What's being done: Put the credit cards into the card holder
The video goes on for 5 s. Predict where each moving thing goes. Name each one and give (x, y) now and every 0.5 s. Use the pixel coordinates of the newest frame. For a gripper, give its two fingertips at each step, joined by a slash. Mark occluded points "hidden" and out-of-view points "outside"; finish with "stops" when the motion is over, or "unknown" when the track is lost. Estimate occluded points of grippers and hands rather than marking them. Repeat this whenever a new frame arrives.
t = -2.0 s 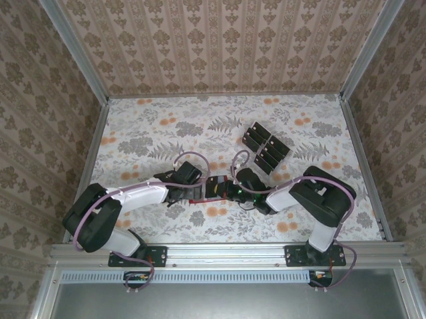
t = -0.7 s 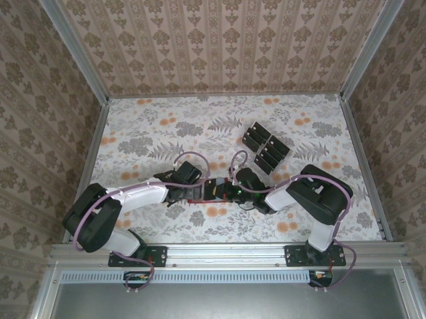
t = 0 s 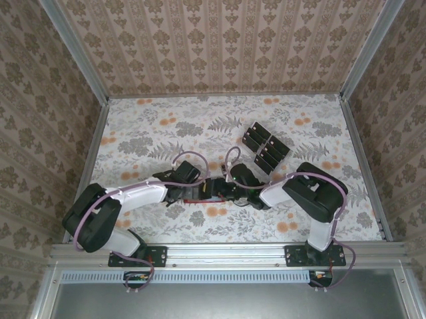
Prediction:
red card holder: (204, 190) (210, 192) (213, 193) (213, 194) (212, 195) (212, 195) (212, 195) (212, 196) (211, 196) (212, 196) (215, 196)
robot's left gripper: (170, 188)/(193, 190) (162, 183)/(185, 182) (162, 190)/(185, 190) (166, 192)/(189, 193) (166, 192)/(189, 192) (166, 192)/(189, 192) (166, 192)/(189, 192) (166, 192)/(189, 192) (166, 192)/(189, 192) (166, 192)/(189, 192) (166, 189)/(189, 189)
robot's right gripper: (204, 188)/(210, 191) (207, 190)/(218, 191) (210, 192)/(221, 193) (204, 197)/(215, 196) (204, 197)/(218, 195) (215, 189)/(216, 189) (215, 193)/(216, 193) (210, 194)/(210, 194) (208, 195)/(209, 195) (217, 195)/(218, 195) (217, 191)/(217, 190)

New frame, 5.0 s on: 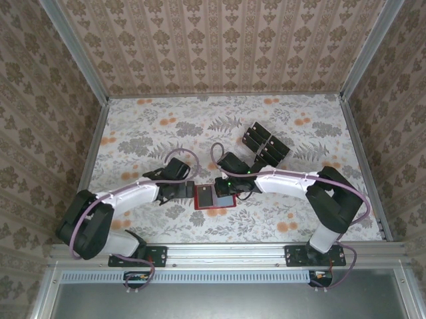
robot's right gripper: (217, 190)/(218, 190) (213, 196)/(213, 196) (212, 197)/(213, 197) (211, 200)/(211, 200) (207, 200)/(207, 200) (211, 198)/(211, 198) (213, 201)/(214, 201) (210, 200)/(210, 200) (209, 200)/(209, 200) (213, 186)/(225, 185) (214, 191)/(226, 190)

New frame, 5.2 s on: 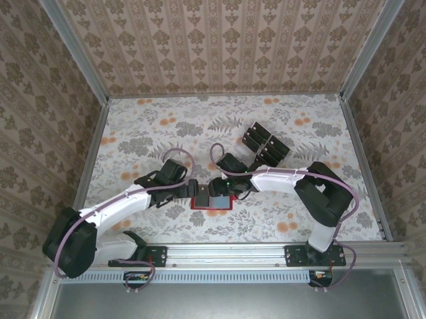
robot's left gripper: (170, 188)/(193, 187) (176, 194)/(198, 196) (187, 194)/(209, 198) (191, 194)/(213, 199) (188, 196)/(210, 201) (187, 197)/(209, 201) (187, 197)/(209, 200) (187, 197)/(209, 200) (186, 196)/(209, 200) (160, 189)/(183, 185) (158, 197)/(181, 194)
robot's right gripper: (212, 192)/(223, 191) (206, 191)/(218, 191) (206, 190)/(217, 190) (206, 190)/(217, 191) (206, 189)/(218, 190) (212, 191)/(224, 192) (211, 191)/(222, 192) (211, 192)/(223, 194) (207, 189)/(219, 192) (205, 188)/(217, 191) (202, 187)/(212, 190)

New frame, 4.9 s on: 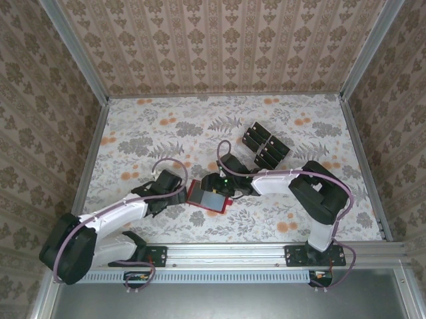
robot's left gripper: (157, 196)/(180, 192) (159, 198)/(181, 195) (160, 198)/(183, 196) (160, 197)/(183, 192) (164, 197)/(186, 193) (169, 199)/(191, 197) (170, 200)/(193, 199) (170, 199)/(192, 199) (170, 199)/(192, 199) (166, 197)/(189, 194) (162, 199)/(185, 196)
robot's right gripper: (202, 187)/(213, 190) (198, 186)/(209, 189) (193, 184)/(204, 187) (187, 184)/(198, 187) (185, 185)/(196, 188) (185, 185)/(196, 188) (185, 185)/(196, 188) (187, 176)/(197, 180) (199, 183)/(210, 186) (183, 186)/(195, 189) (180, 187)/(192, 190)

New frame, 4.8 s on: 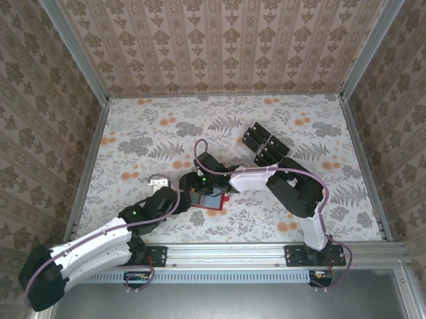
robot's left gripper: (163, 198)/(185, 195) (162, 200)/(185, 197) (160, 192)/(183, 188) (162, 191)/(185, 188) (163, 191)/(186, 187) (166, 185)/(189, 182) (164, 178)/(186, 175) (164, 176)/(187, 173) (165, 175)/(188, 172) stops
robot's right gripper: (181, 187)/(192, 190) (187, 182)/(199, 184) (221, 190)/(235, 189) (231, 192)/(231, 192) (238, 189)/(239, 189) (237, 175)/(249, 174) (251, 163)/(263, 159) (255, 164)/(266, 159) (258, 165)/(268, 160) (259, 165)/(263, 163) (261, 164)/(263, 163)

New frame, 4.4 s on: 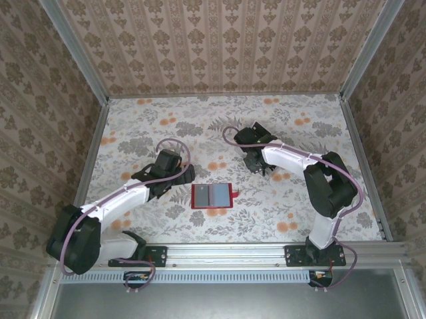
black credit card: (264, 165) (262, 163) (261, 160) (252, 157) (226, 179) (219, 186) (218, 189) (215, 188) stops
robot's left gripper: (166, 174)/(189, 171) (168, 174)/(190, 171) (168, 174)/(191, 171) (168, 174)/(190, 171) (168, 180)/(190, 179) (178, 191)/(200, 195) (175, 193)/(198, 196) (173, 194)/(196, 196) stops
robot's right gripper: (259, 165)/(264, 162) (260, 164)/(262, 163) (261, 161)/(262, 161) (256, 150)/(257, 150) (230, 179)/(231, 179) (223, 183)/(223, 183) (222, 187)/(222, 187) (219, 187)/(219, 187) stops

